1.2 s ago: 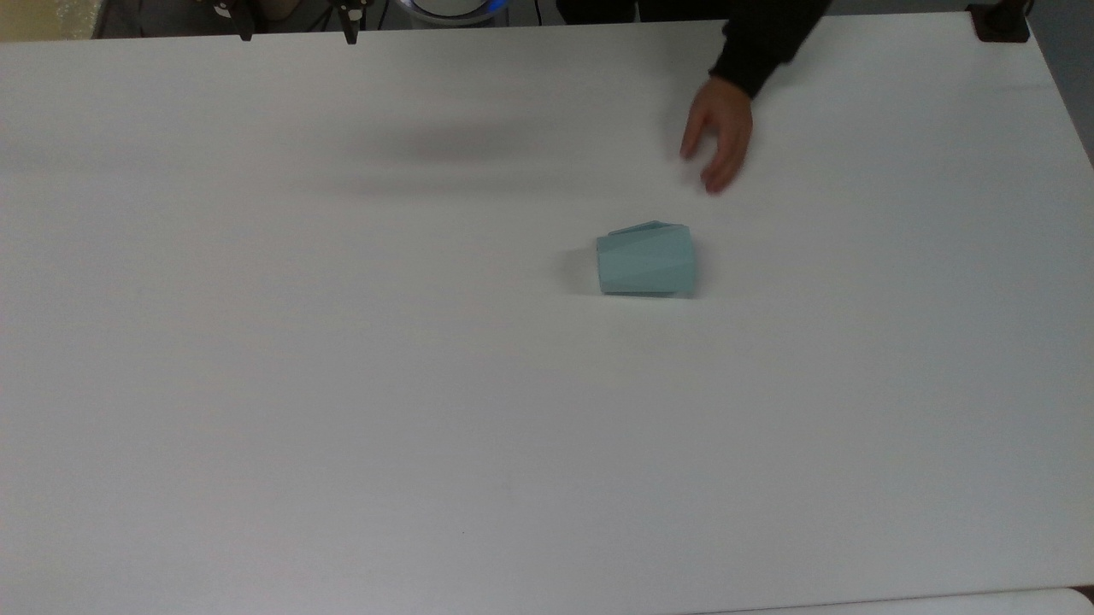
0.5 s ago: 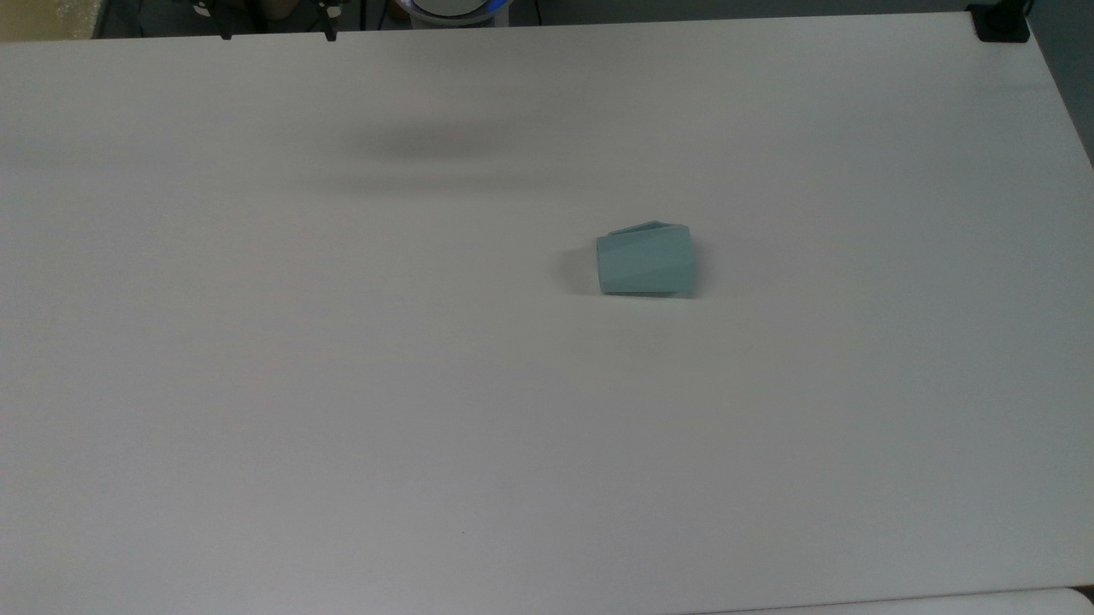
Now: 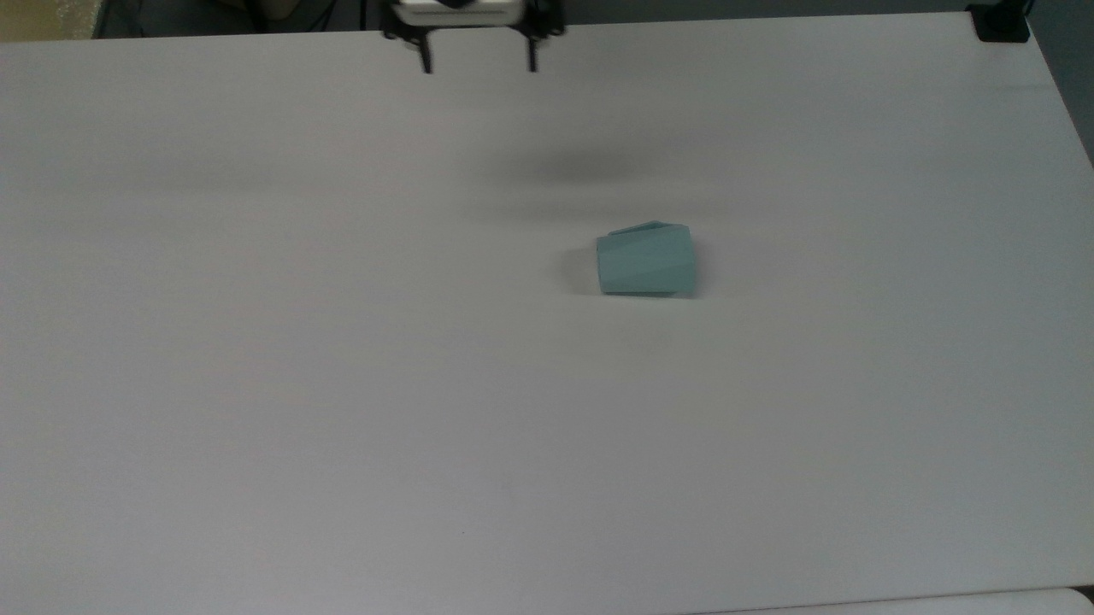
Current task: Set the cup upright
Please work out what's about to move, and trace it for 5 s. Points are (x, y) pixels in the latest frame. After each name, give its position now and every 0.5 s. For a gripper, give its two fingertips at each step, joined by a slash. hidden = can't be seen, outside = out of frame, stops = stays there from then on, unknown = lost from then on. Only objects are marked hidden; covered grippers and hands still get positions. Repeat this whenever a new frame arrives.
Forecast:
teal hexagonal cup: (648, 260) (648, 260) (648, 260) (648, 260) (648, 260) (648, 260) (648, 260) (648, 260) (645, 261) (647, 256) (645, 237)
robot gripper: (427, 72)/(533, 70) (578, 141)/(675, 157) (646, 168)/(721, 195) (669, 196)/(732, 225) (674, 223)/(726, 252) (664, 233)/(705, 264) (656, 234)/(691, 264) (650, 246)/(672, 265) (645, 252)/(654, 261) (648, 241)/(656, 249) (642, 218)/(649, 224)

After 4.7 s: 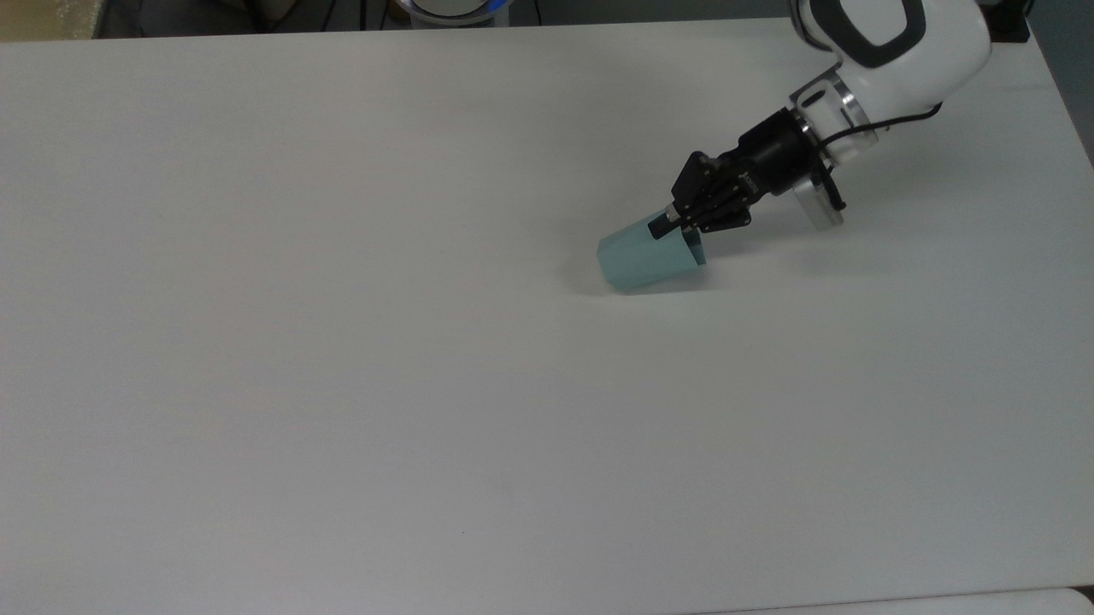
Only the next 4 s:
teal hexagonal cup: (651, 251) (638, 225) (552, 192) (485, 192) (451, 211) (445, 226) (439, 239) stops
robot gripper: (653, 232)/(660, 239) (630, 205)/(637, 210) (517, 181)/(525, 185) (439, 186)/(447, 191) (405, 206)/(413, 211) (399, 217)/(408, 222) (388, 213)/(411, 224) (367, 187)/(426, 206) (345, 157)/(434, 178)

